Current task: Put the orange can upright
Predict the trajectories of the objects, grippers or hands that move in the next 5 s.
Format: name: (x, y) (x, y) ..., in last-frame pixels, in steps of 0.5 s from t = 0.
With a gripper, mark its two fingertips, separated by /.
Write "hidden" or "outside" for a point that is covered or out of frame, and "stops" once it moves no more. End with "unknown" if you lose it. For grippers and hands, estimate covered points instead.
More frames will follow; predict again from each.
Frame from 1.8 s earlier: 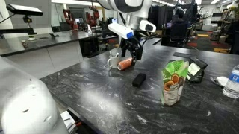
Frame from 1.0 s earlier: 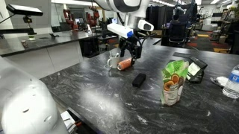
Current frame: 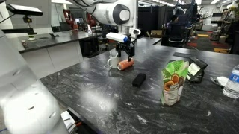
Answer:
orange can: (126, 64) (126, 64) (126, 64) (126, 64) (126, 64) (126, 64) (128, 65) (131, 66) stops
gripper: (130, 61)/(120, 58) (126, 60)/(117, 58) (126, 61)/(117, 58) (127, 60)/(118, 58) (127, 61)/(119, 59) (127, 65)/(119, 62) (130, 66)/(122, 63) (130, 66)/(122, 63) (130, 67)/(122, 64) (130, 70)/(121, 68) (132, 69)/(121, 69)

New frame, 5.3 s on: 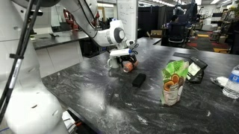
orange can: (131, 66) (131, 66) (130, 66) (128, 65) (120, 59) (112, 60) (103, 67) (95, 74) (92, 74) (91, 76) (91, 77)
gripper: (133, 67)/(123, 67) (132, 67)/(123, 66) (132, 67)/(125, 66) (130, 67)/(124, 66) (120, 60)/(113, 60) (115, 58)/(107, 58) (109, 68)/(102, 66) (96, 74)/(90, 70) (94, 74)/(87, 70) (92, 74)/(86, 71) (93, 76)/(86, 72)

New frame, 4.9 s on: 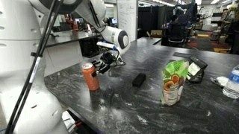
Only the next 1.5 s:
gripper: (92, 76)/(86, 73) (96, 72)/(87, 67) (103, 58)/(93, 57) (111, 49)/(101, 51)

